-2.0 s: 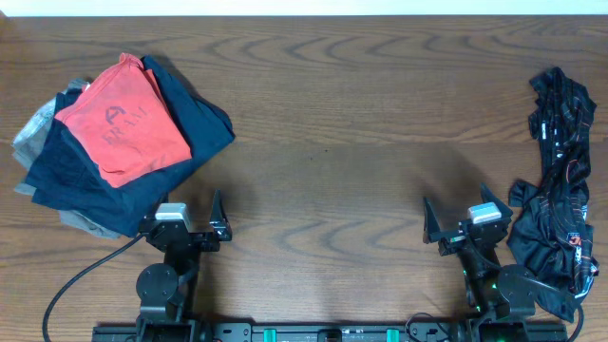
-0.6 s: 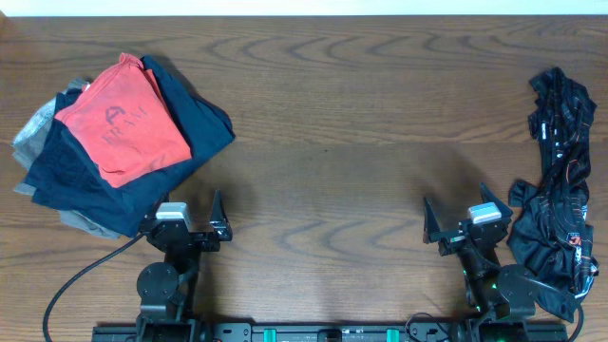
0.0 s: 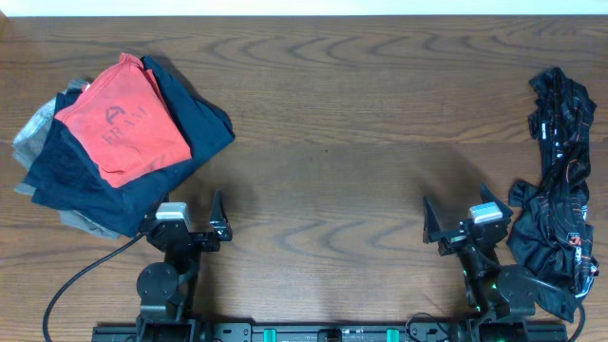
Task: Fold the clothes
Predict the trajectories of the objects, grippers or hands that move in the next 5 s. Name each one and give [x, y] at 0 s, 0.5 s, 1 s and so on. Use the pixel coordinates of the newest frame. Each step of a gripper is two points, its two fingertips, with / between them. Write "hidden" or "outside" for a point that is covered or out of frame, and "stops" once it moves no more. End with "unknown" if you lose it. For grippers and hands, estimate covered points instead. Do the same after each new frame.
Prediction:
black patterned jersey: [558, 198] [558, 198] [558, 198] [558, 198] [558, 198] [546, 194] [505, 176] [425, 173] [383, 176] stops
robot's left gripper: [169, 193]/[218, 192] [175, 203]/[222, 201] [172, 211]/[221, 206] [176, 211]/[224, 205] [176, 211]/[224, 205] [176, 210]/[224, 204] [176, 208]/[224, 202] [177, 203]/[225, 197] [213, 167]/[256, 167] [267, 173]/[302, 178] [311, 170]/[312, 170]
robot's right gripper: [426, 198]/[477, 186] [438, 198]/[488, 195] [456, 193]/[509, 197] [493, 206]/[537, 229] [534, 245]/[542, 251] [547, 186]/[547, 186] [481, 156]/[481, 156] [344, 147]/[355, 137] [432, 141]/[484, 147] [481, 159]/[532, 179] [482, 161]/[533, 182]

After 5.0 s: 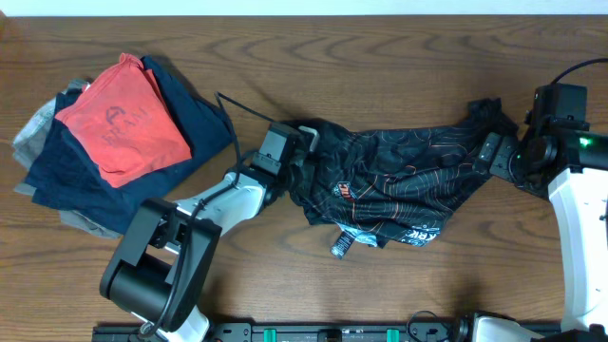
black patterned jersey: [386, 176] [357, 132] [357, 129] [357, 129] [351, 153] [350, 157] [350, 155] [350, 154] [347, 155] [343, 156] [346, 161]
robot's left gripper: [311, 170]/[312, 170] [239, 66]/[278, 62] [282, 175]/[323, 173] [339, 187]/[369, 186] [327, 197]/[328, 197] [287, 174]/[288, 174] [284, 174]/[285, 174] [268, 172]/[270, 172] [258, 173]/[259, 173] stops
robot's right gripper: [482, 161]/[533, 182] [482, 157]/[532, 178] [475, 169]/[524, 189] [475, 170]/[524, 190] [465, 170]/[506, 182] [408, 191]/[444, 197] [376, 228]/[405, 225] [418, 190]/[418, 190] [488, 123]/[518, 131] [451, 171]/[482, 177] [434, 162]/[461, 169]

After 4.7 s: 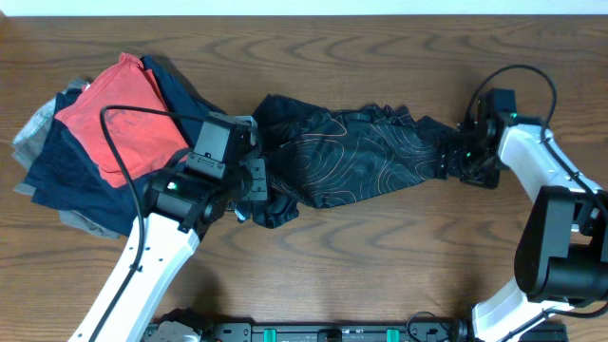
black patterned jersey: [342, 157] [350, 165] [358, 174] [379, 164] [382, 162] [382, 162] [384, 163] [390, 166] [394, 166] stops
robot's left gripper: [257, 174]/[258, 174] [258, 174]/[259, 174] [257, 175]/[258, 175] [274, 140]/[275, 141] [274, 144]/[275, 144] [272, 149]/[273, 149] [270, 157]/[271, 157] [285, 165]/[286, 165] [295, 144]/[296, 144] [301, 154]/[302, 154] [302, 156]/[303, 157]
robot's right gripper: [436, 174]/[466, 181] [447, 169]/[447, 169] [486, 171]/[486, 171] [464, 133]/[486, 139] [453, 206]/[478, 213] [442, 207]/[456, 213] [478, 202]/[478, 202] [513, 201]/[513, 201] [521, 192]/[521, 192] [511, 196]/[519, 201] [498, 228]/[512, 237]

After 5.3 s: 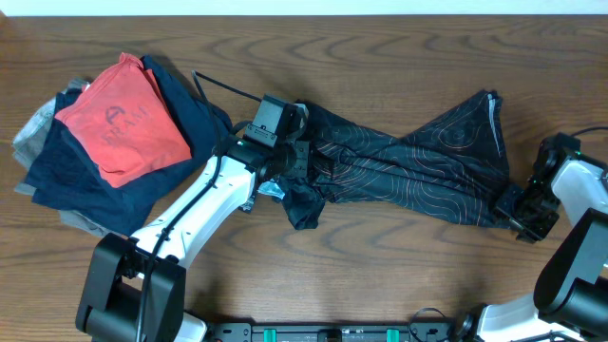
black patterned jersey: [397, 166] [397, 166] [397, 166] [397, 166] [397, 166] [401, 164] [405, 163] [409, 164] [411, 165] [412, 165] [404, 162]
robot's left gripper: [302, 157]/[303, 157] [302, 157]/[303, 157] [302, 158]/[303, 158] [302, 158]/[303, 158] [302, 158]/[302, 159] [301, 160]/[302, 160] [301, 160]/[302, 160] [313, 118]/[315, 119] [272, 179]/[314, 185] [291, 194]/[326, 201] [294, 195]/[295, 195]
robot's right gripper: [498, 223]/[517, 236] [504, 229]/[504, 229] [499, 224]/[513, 234] [502, 226]/[509, 231] [505, 220]/[505, 220] [515, 202]/[515, 202] [554, 176]/[554, 176] [556, 198]/[556, 198] [557, 198]/[557, 198] [557, 198]/[557, 198] [550, 196]/[550, 196]

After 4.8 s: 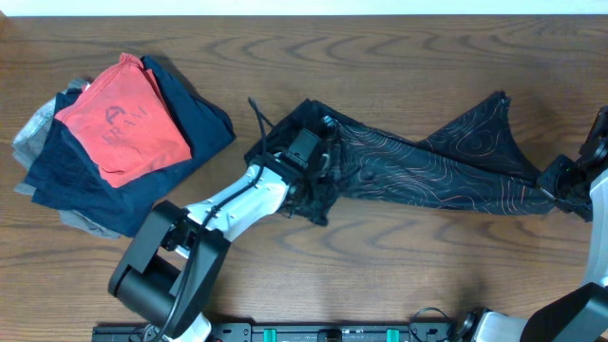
black patterned jersey: [409, 165] [394, 155] [410, 157] [413, 146] [416, 135] [399, 147] [389, 157] [388, 159] [388, 159] [386, 163] [378, 153]
robot's left gripper: [312, 208]/[313, 209] [244, 113]/[245, 113] [208, 118]/[209, 118] [224, 104]/[225, 105] [260, 58]/[261, 58] [254, 143]/[255, 144] [275, 142]/[276, 142] [281, 140]/[282, 141] stops
robot's right gripper: [556, 198]/[556, 198] [564, 164]/[564, 164] outside outside [590, 58]/[590, 58] [564, 135]/[564, 135] [544, 177]/[546, 178] [515, 199]/[528, 206] [479, 203]/[498, 215] [470, 221]/[470, 221] [511, 159]/[519, 165]

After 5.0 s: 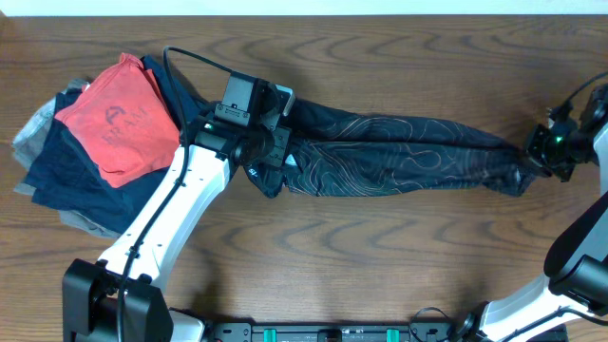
black patterned jersey: [378, 153] [378, 154] [378, 154] [378, 154] [378, 154] [379, 154] [386, 154] [391, 154] [397, 154] [402, 156] [409, 163]
robot's left gripper: [281, 141]/[282, 141] [281, 141]/[282, 141] [281, 141]/[282, 141] [281, 141]/[282, 141] [281, 141]/[282, 141] [281, 141]/[282, 142] [281, 141]/[282, 142] [303, 125]/[304, 126] [297, 118]/[298, 118] [270, 128]/[271, 129] [263, 101]/[264, 101]
robot's right gripper: [511, 159]/[519, 165] [503, 179]/[518, 190] [488, 180]/[502, 190] [494, 164]/[507, 174] [483, 172]/[498, 182] [493, 182]/[493, 182] [541, 161]/[541, 161] [547, 167]/[547, 167] [551, 164]/[551, 164] [584, 172]/[584, 172] [604, 173]/[604, 173]

